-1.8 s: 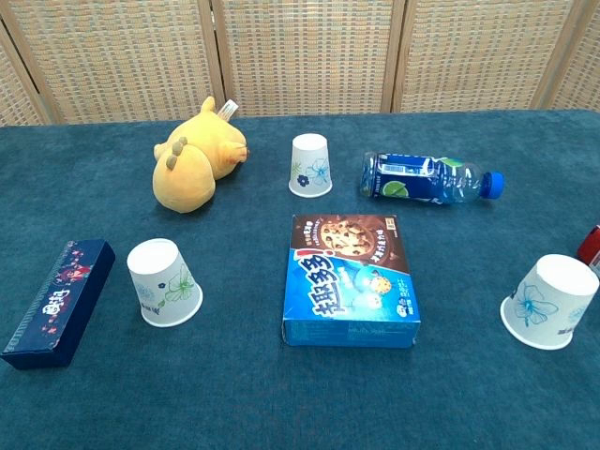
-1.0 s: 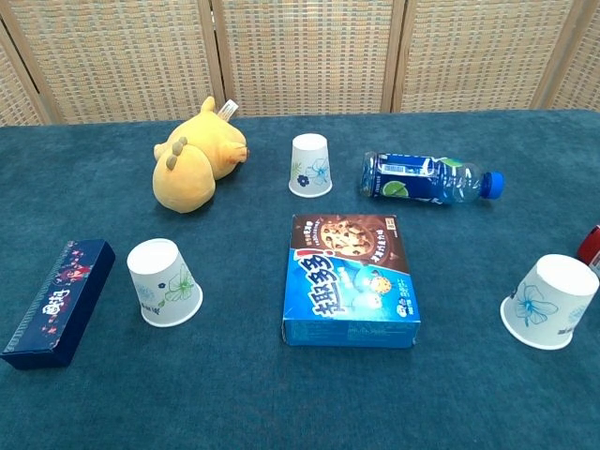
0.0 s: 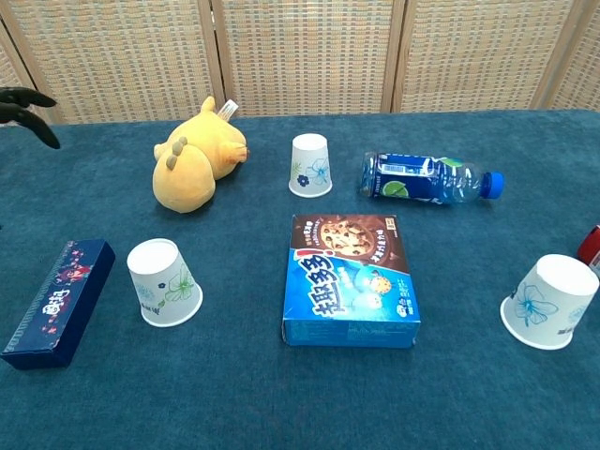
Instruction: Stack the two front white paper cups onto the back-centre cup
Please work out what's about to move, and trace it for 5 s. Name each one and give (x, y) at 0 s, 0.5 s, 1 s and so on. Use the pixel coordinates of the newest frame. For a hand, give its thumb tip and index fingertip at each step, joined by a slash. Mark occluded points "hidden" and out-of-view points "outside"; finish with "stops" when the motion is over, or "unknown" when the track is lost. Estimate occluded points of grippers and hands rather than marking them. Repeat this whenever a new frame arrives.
white paper cup with green flower: (165, 283) (165, 283) (165, 283) (169, 280) (185, 207) (228, 125) (279, 101) (300, 113) (307, 138) (310, 160) (310, 162)
left robot hand: (0, 227)/(57, 146) (65, 259)/(120, 191) (119, 286)/(171, 229) (144, 289)/(177, 244) (165, 215)/(191, 170) (211, 131)/(232, 86) (268, 106)/(285, 65) (294, 116)/(310, 80) (300, 129)/(320, 86) (299, 139)/(327, 73) (180, 134)/(211, 38)

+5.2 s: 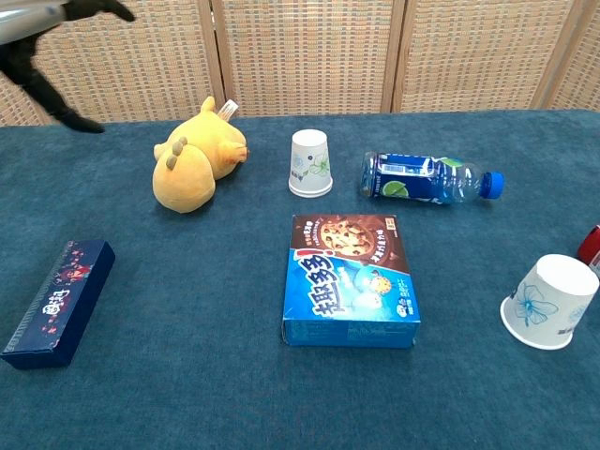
white paper cup with blue flower: (548, 303) (548, 303) (548, 303) (548, 303) (548, 303) (550, 306) (541, 234) (460, 130) (368, 89) (331, 104) (316, 122)
right robot hand: outside outside outside (598, 290)/(576, 217) (595, 310)/(547, 236) (585, 320)/(542, 259) (569, 247)/(538, 191) (483, 140)/(459, 84) (385, 97)/(366, 44) (344, 111)/(329, 64) (326, 130)/(315, 87)

